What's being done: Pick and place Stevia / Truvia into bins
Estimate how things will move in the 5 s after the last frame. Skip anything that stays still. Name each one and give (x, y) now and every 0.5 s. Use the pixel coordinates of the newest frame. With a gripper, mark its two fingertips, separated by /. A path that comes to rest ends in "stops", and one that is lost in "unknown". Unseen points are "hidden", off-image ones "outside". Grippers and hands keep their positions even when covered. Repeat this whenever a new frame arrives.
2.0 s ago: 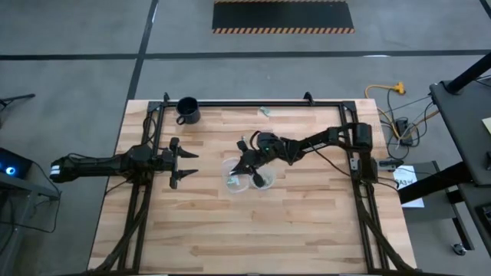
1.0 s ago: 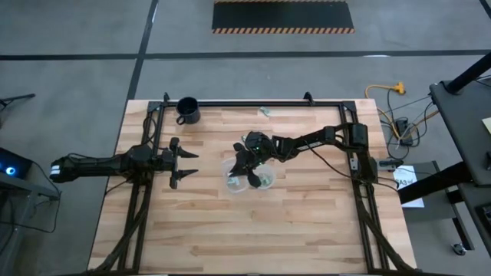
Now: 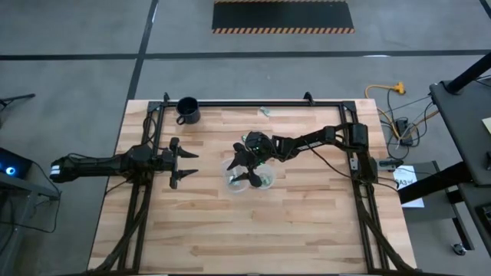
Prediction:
robot's right gripper: (232, 180)/(228, 170) (237, 172)/(234, 162) (243, 154)/(240, 144) (248, 139)/(246, 130) (250, 139)/(248, 130) (247, 139)/(245, 131) (247, 140)/(245, 131) (249, 140)/(247, 131) (247, 132)/(245, 124) stops

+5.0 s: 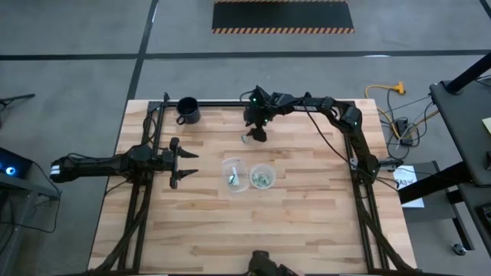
robot's right gripper: (246, 135)/(246, 127) (246, 132)/(252, 126) (248, 138)/(254, 132) (247, 137)/(252, 131) (246, 139)/(250, 131) (247, 139)/(250, 132) (246, 139)/(250, 132) (245, 131)/(248, 124) (249, 124)/(252, 117) (254, 121)/(258, 114) (261, 114)/(265, 107)

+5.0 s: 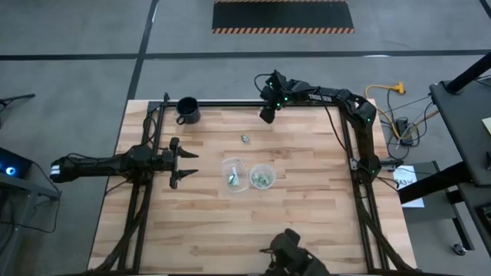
green and white sweetener packet: hidden hidden hidden hidden (248, 156) (239, 161) (232, 165) (231, 167) (233, 174) stops
robot's right gripper: (261, 114)/(265, 107) (261, 115)/(265, 109) (267, 114)/(267, 114) (256, 125)/(256, 125) (249, 149)/(249, 149) (239, 166)/(239, 166) (234, 169)/(234, 169) (232, 167)/(232, 167) (232, 171)/(231, 168) (234, 174)/(230, 167) (234, 177)/(229, 166)

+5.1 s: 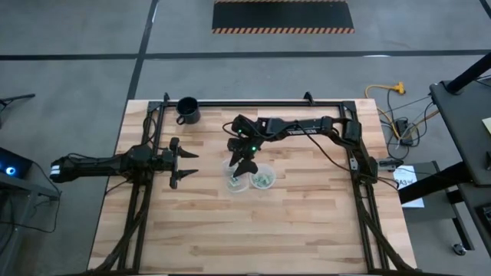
robot's left gripper: (198, 158)/(198, 169) (198, 158)/(198, 169) (198, 158)/(198, 169) (198, 157)/(198, 169) (198, 157)/(198, 168) (198, 156)/(198, 168) (198, 157)/(198, 168) (198, 156)/(198, 166) (200, 150)/(201, 159) (204, 140)/(206, 149) (225, 133)/(229, 141)
robot's right gripper: (233, 177)/(230, 167) (237, 194)/(233, 182) (264, 196)/(258, 181) (289, 190)/(282, 173) (300, 183)/(295, 165) (305, 181)/(300, 163) (309, 177)/(306, 159) stops

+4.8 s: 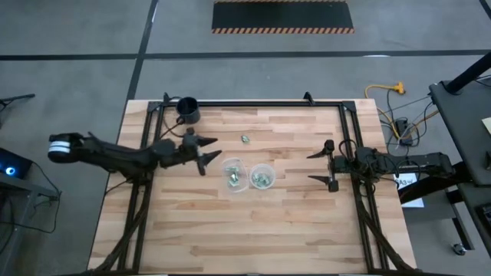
robot's left gripper: (217, 138)/(220, 147) (234, 129)/(239, 136) (241, 131)/(247, 138) (245, 133)/(251, 139) (241, 132)/(247, 138) (244, 133)/(251, 139) (244, 135)/(249, 139) (247, 138)/(247, 138) (251, 139)/(251, 139) (254, 150)/(254, 150) (244, 169)/(244, 170)

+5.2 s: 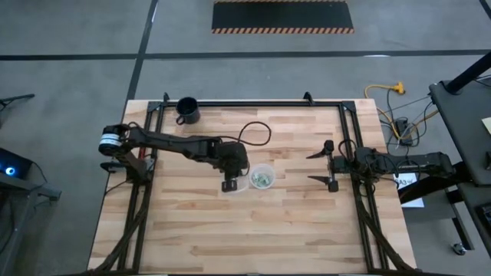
robot's left gripper: (242, 171)/(242, 172) (242, 170)/(242, 170) (242, 164)/(242, 164) (243, 164)/(244, 164) (247, 163)/(248, 163) (235, 167)/(235, 167) stops

